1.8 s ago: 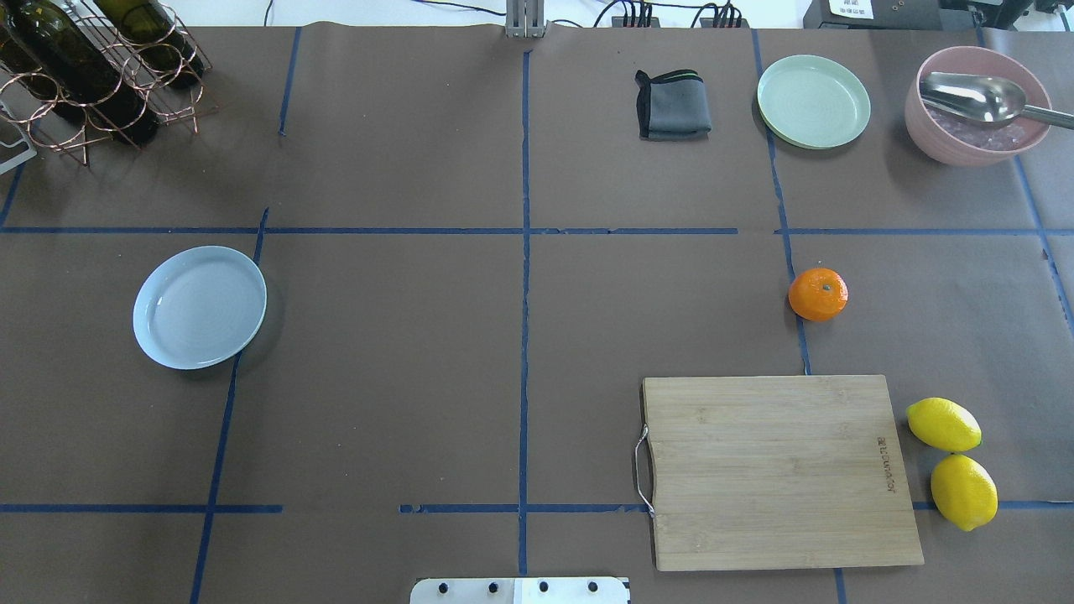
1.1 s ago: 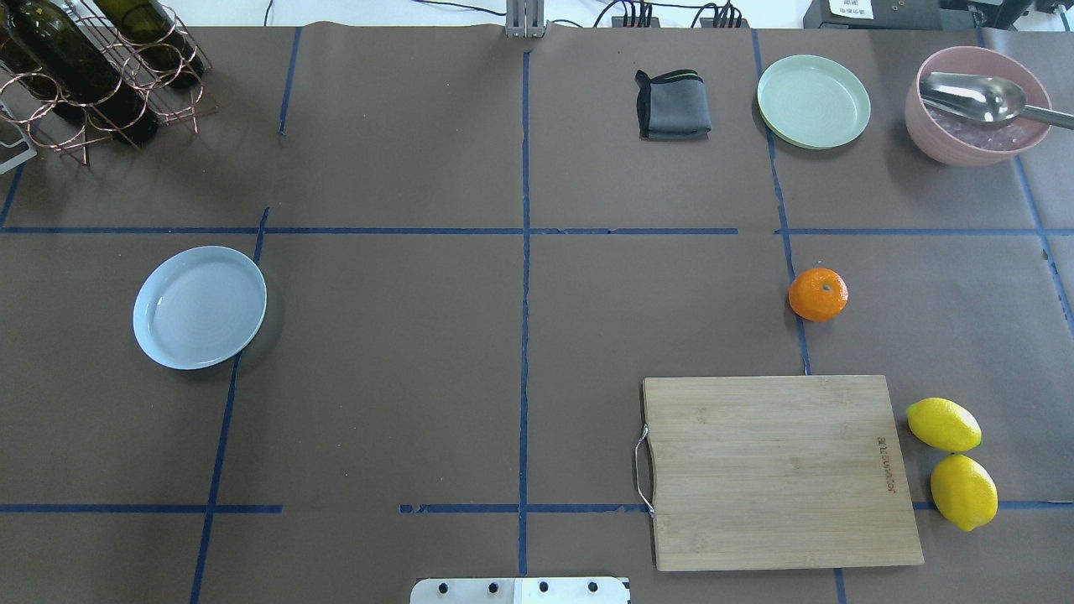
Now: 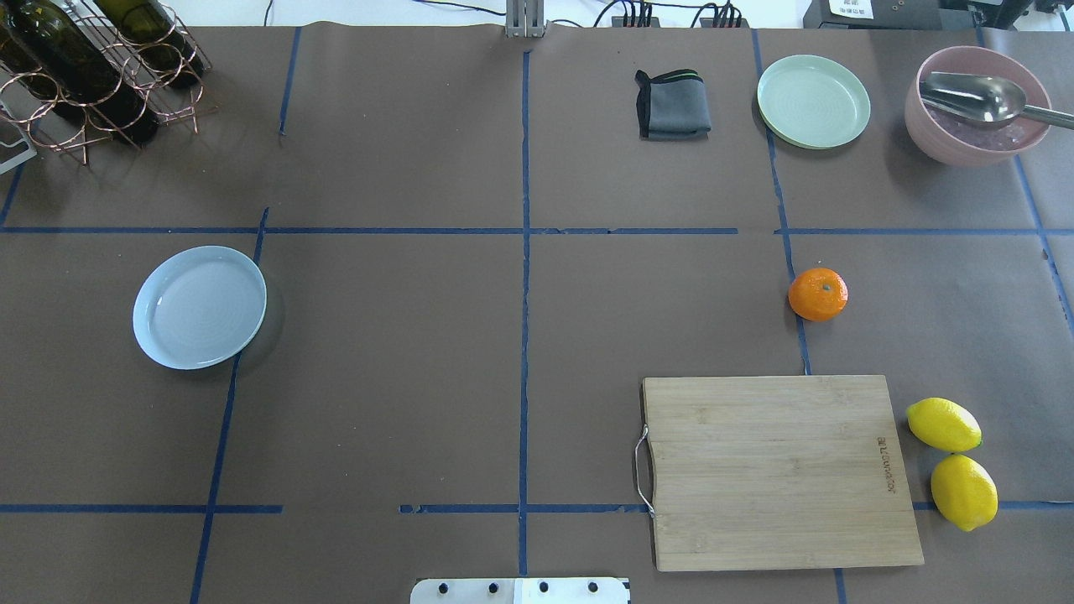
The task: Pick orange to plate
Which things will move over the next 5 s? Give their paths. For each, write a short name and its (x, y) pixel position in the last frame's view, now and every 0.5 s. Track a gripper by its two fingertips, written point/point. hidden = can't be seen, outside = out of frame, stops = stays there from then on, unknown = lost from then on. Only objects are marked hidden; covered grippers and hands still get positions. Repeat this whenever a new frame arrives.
light blue plate: (200, 307) (200, 307) (200, 307) (200, 307) (200, 307) (221, 307) (289, 274) (442, 286) (517, 305) (526, 313) (525, 314)
robot's left gripper: outside outside (50, 255)/(103, 261) (113, 299)/(158, 298) (131, 312)/(164, 311) (158, 311)/(160, 311) (228, 276)/(230, 276) (405, 291)/(407, 290) (467, 319)/(469, 319) (455, 317)/(480, 314) (322, 254)/(385, 262)

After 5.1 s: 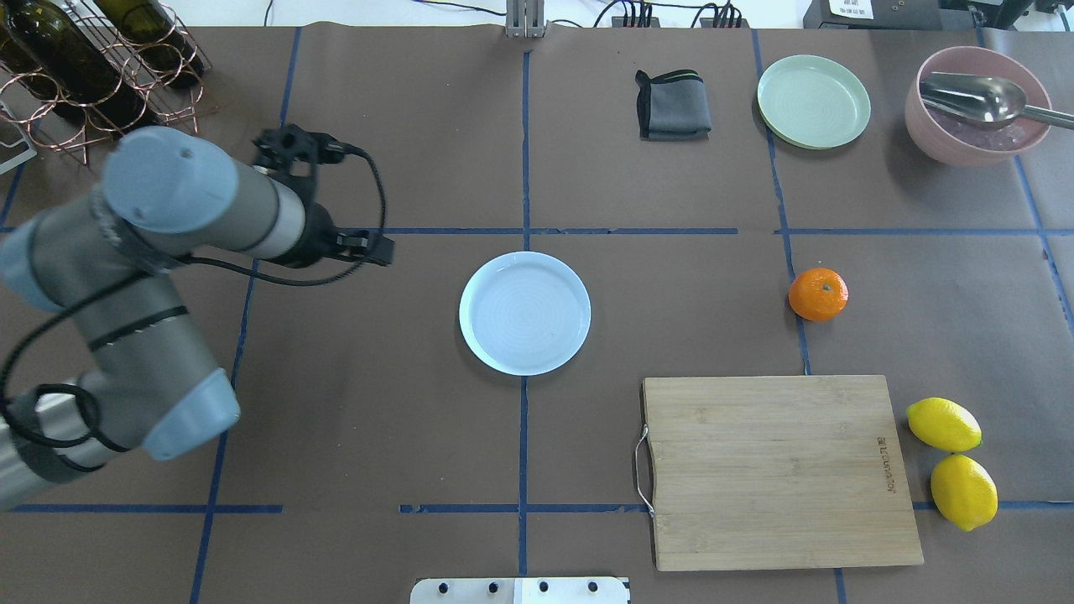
orange: (817, 294) (817, 294) (817, 294) (817, 294) (817, 294) (817, 294) (817, 294) (817, 294) (740, 273) (628, 267) (539, 289)
robot's left gripper: (279, 235)/(343, 246) (28, 161)/(96, 179) outside outside stops
robot's right gripper: outside (998, 178)/(1057, 159) (969, 175)/(1027, 156) (893, 191)/(951, 173) (806, 237)/(863, 223) (791, 272)/(847, 256) (787, 291)/(842, 274) (786, 297)/(836, 281) (723, 274)/(767, 261) (576, 261)/(624, 254) (501, 291)/(549, 285)

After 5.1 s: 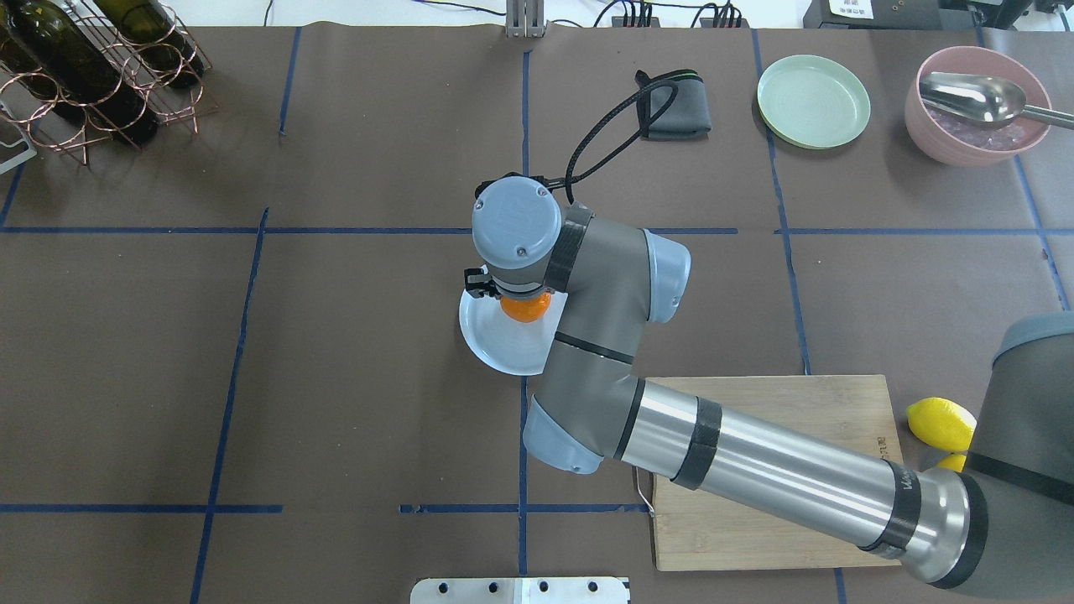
robot's right gripper: (499, 296)/(547, 291) (496, 308)/(545, 302) (508, 254)/(571, 247) (680, 147)/(743, 131) (944, 105)/(1001, 74) outside outside outside outside stops

